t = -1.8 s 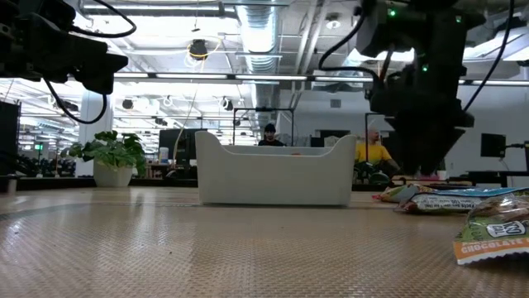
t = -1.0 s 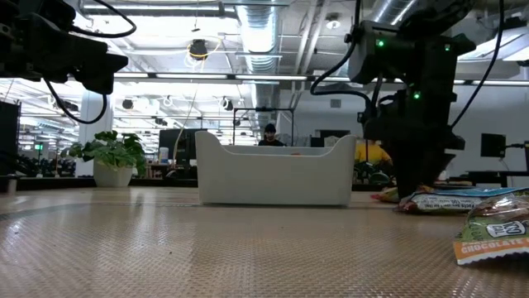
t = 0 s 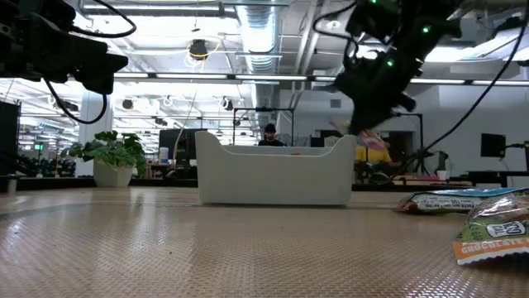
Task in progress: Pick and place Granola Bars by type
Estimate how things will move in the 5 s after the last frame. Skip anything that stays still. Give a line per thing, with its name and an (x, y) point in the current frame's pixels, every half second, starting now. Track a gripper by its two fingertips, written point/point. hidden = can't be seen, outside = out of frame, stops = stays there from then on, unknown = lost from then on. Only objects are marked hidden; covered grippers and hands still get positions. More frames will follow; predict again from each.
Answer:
red and yellow granola bar: (360, 136) (315, 126) (280, 122) (281, 137) hidden hidden hidden hidden hidden hidden hidden
robot's right gripper: (351, 134)/(354, 134) (304, 109)/(305, 107) (278, 124)/(278, 121) (280, 138)/(279, 135) (279, 141)/(281, 132) (289, 117)/(293, 116) (383, 77)/(388, 82) (488, 116)/(479, 120) (496, 160)/(471, 160) (488, 192)/(457, 187) (478, 214)/(453, 207)

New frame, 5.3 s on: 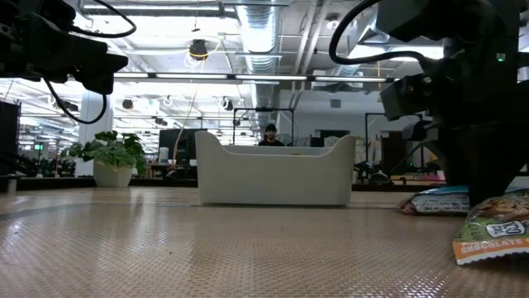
blue and white granola bar: (469, 201) (450, 193) (420, 169) (372, 129) (327, 131) (287, 136) hidden hidden hidden hidden hidden
robot's right gripper: (469, 211)/(457, 208) (442, 203)/(439, 201) (406, 172)/(408, 172) (363, 129)/(367, 128) (305, 105)/(307, 103) (274, 124)/(275, 121) (277, 130)/(278, 126) (275, 121)/(280, 117) (304, 86)/(305, 91) (377, 72)/(351, 77) (440, 95)/(395, 97)

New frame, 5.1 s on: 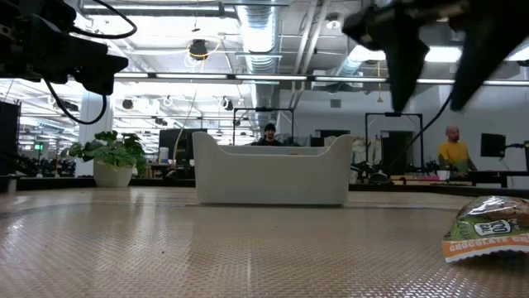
green and orange chocolate granola bar: (491, 228) (491, 228) (491, 227) (489, 226) (428, 197) (257, 115) (252, 115) hidden hidden hidden hidden
robot's right gripper: (450, 111)/(402, 112) (524, 174)/(453, 167) (518, 201)/(449, 188) (513, 231)/(448, 214) (426, 202)/(414, 198) (255, 112)/(256, 110) (284, 132)/(285, 130) (296, 143)/(297, 139) (346, 88)/(340, 99) (517, 97)/(486, 105) outside

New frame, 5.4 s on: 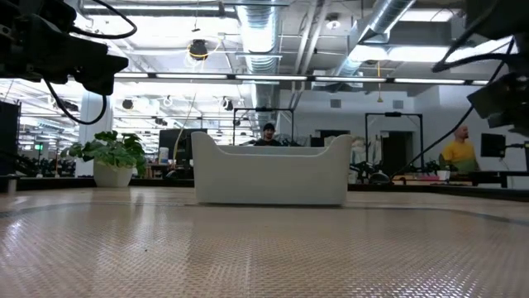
light blue and red granola bar: hidden hidden hidden (408, 157) (364, 148) (320, 140) (276, 131) hidden hidden hidden hidden
robot's right gripper: outside outside outside (388, 152)/(389, 152) (307, 88)/(309, 88) (270, 105)/(271, 104) (271, 126)/(272, 123) (271, 132)/(275, 126) (262, 91)/(264, 93) (340, 77)/(334, 88) (398, 78)/(383, 91)

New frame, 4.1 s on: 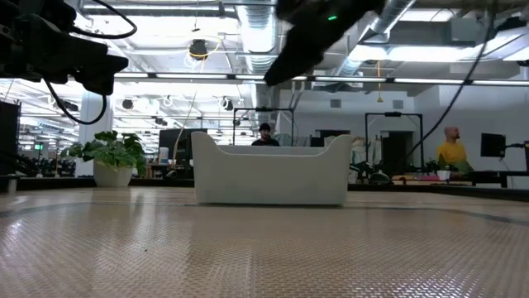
robot's right gripper: (269, 82)/(270, 85) (356, 77)/(349, 92) (403, 81)/(388, 94) (432, 83)/(411, 95) (447, 87)/(425, 98) (436, 95)/(418, 103) stops

